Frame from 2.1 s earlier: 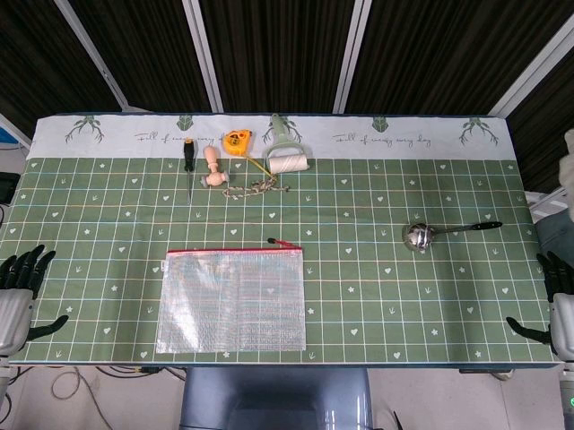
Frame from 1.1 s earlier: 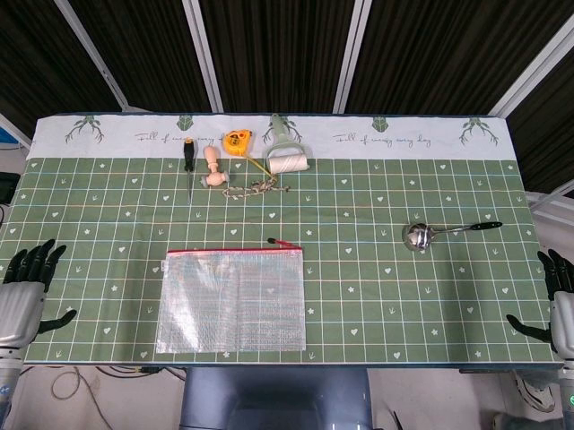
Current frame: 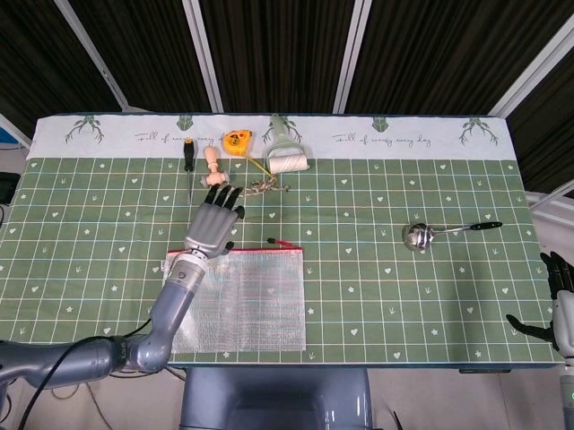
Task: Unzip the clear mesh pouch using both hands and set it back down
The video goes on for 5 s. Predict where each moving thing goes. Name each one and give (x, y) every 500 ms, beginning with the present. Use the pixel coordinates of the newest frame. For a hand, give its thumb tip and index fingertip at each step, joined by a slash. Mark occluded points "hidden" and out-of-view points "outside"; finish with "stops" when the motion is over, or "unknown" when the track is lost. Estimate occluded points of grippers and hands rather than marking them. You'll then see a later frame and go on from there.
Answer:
clear mesh pouch with red zipper: (232, 300) (232, 300) (232, 300) (232, 300) (232, 300) (232, 300) (231, 299) (244, 285) (260, 272) (269, 268) (276, 265)
left robot hand: (232, 244)/(241, 216) (252, 243)/(262, 217) (271, 240)/(280, 224) (277, 241)/(285, 227) (278, 242)/(286, 231) (277, 242)/(283, 235) (284, 235)/(289, 228) (298, 216)/(303, 207) (309, 204)/(314, 194) (316, 203)/(321, 193) (320, 199)/(325, 190)
right robot hand: (507, 315)/(541, 254) (506, 315)/(541, 254) (507, 315)/(542, 254) (507, 315)/(543, 254) (507, 315)/(543, 255) (506, 315)/(543, 255) (505, 315)/(543, 255) (490, 299)/(525, 244) (445, 268)/(470, 225) (384, 235)/(396, 206) (343, 230)/(353, 206)

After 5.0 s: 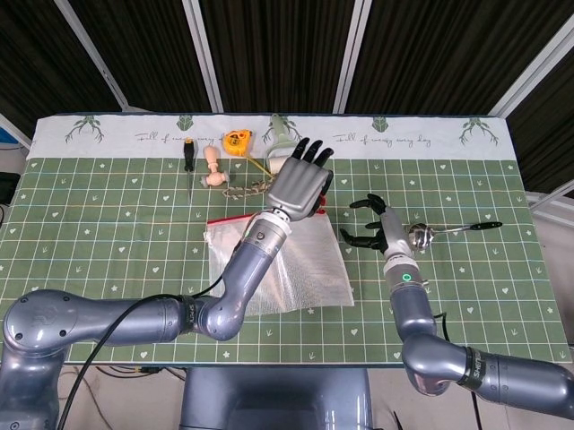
clear mesh pouch with red zipper: (276, 264) (277, 263) (279, 262) (278, 262) (278, 262) (278, 262) (279, 261) (279, 260) (282, 259) (288, 257) (294, 250)
left robot hand: (320, 199)/(326, 190) (322, 198)/(327, 190) (322, 197)/(327, 189) (320, 195)/(325, 187) (319, 192)/(323, 185) (317, 190)/(322, 183) (316, 188)/(320, 182) (314, 190)/(318, 184) (304, 195)/(308, 188) (288, 197)/(293, 190) (280, 198)/(284, 192)
right robot hand: (341, 229)/(350, 206) (325, 228)/(331, 211) (318, 225)/(324, 211) (313, 222)/(319, 211) (313, 220)/(319, 210) (317, 217)/(320, 210) (317, 216)/(321, 210) (318, 215)/(321, 209) (320, 213)/(324, 208) (322, 210)/(325, 203) (327, 201)/(332, 194)

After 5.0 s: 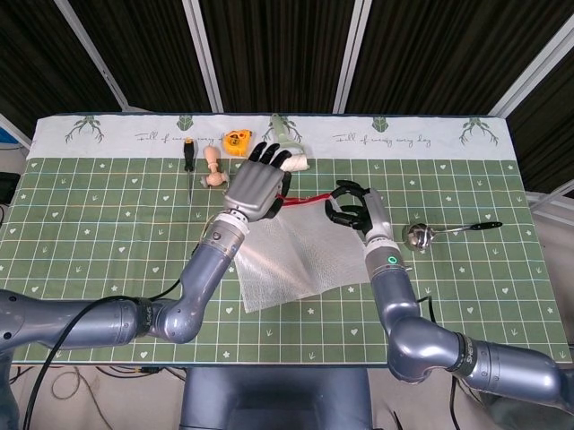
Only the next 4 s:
clear mesh pouch with red zipper: (294, 250) (290, 234) (287, 225) (290, 220) (291, 216) stops
left robot hand: (280, 198)/(284, 192) (251, 193)/(256, 187) (223, 193)/(227, 188) (203, 191)/(207, 185) (183, 180)/(186, 174) (176, 175)/(178, 169) (183, 189)/(185, 169) (175, 220)/(180, 170) (128, 272)/(128, 207)
right robot hand: (327, 201)/(332, 194) (344, 193)/(350, 188) (359, 193)/(364, 187) (371, 191)/(376, 186) (377, 191)/(382, 186) (375, 193)/(380, 188) (364, 204)/(384, 178) (377, 226)/(413, 174) (431, 266)/(457, 203)

